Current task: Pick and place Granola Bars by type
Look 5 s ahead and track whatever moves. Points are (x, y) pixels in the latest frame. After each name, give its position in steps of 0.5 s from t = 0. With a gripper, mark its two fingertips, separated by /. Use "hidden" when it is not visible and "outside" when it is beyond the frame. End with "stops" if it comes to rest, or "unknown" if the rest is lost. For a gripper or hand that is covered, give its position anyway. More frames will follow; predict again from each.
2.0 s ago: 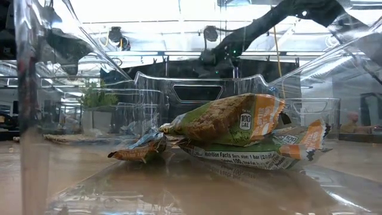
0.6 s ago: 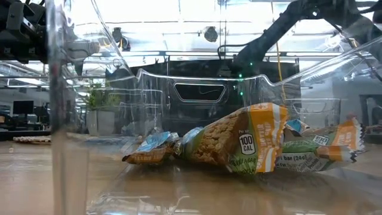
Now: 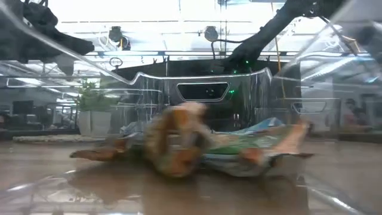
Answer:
clear plastic bin: (191, 127) (162, 127) (158, 127) stops
green and orange granola bar: (177, 140) (128, 143) stops
green and orange granola bar: (254, 150) (215, 152) (211, 152) stops
orange and blue granola bar: (109, 149) (89, 148) stops
blue granola bar: hidden hidden hidden hidden hidden hidden (234, 99) (261, 63) hidden hidden hidden
robot's right gripper: (211, 129)/(211, 129) (198, 131)/(198, 131) (219, 132)/(219, 132) (223, 121)/(224, 121) (223, 132)/(228, 132) (226, 136)/(227, 136) (221, 97)/(221, 97) (260, 61)/(260, 61) (282, 88)/(282, 88) (286, 116)/(287, 116) (287, 118)/(289, 118)

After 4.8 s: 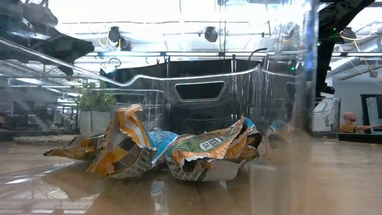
robot's right gripper: (288, 118)/(289, 118) (285, 117)/(288, 117) (256, 95)/(259, 97) (265, 73)/(267, 74) (280, 69)/(283, 70) (277, 73)/(278, 75) (279, 63)/(277, 66) (287, 58)/(284, 61) (289, 74)/(286, 77) (291, 80)/(287, 83) (291, 80)/(287, 83)

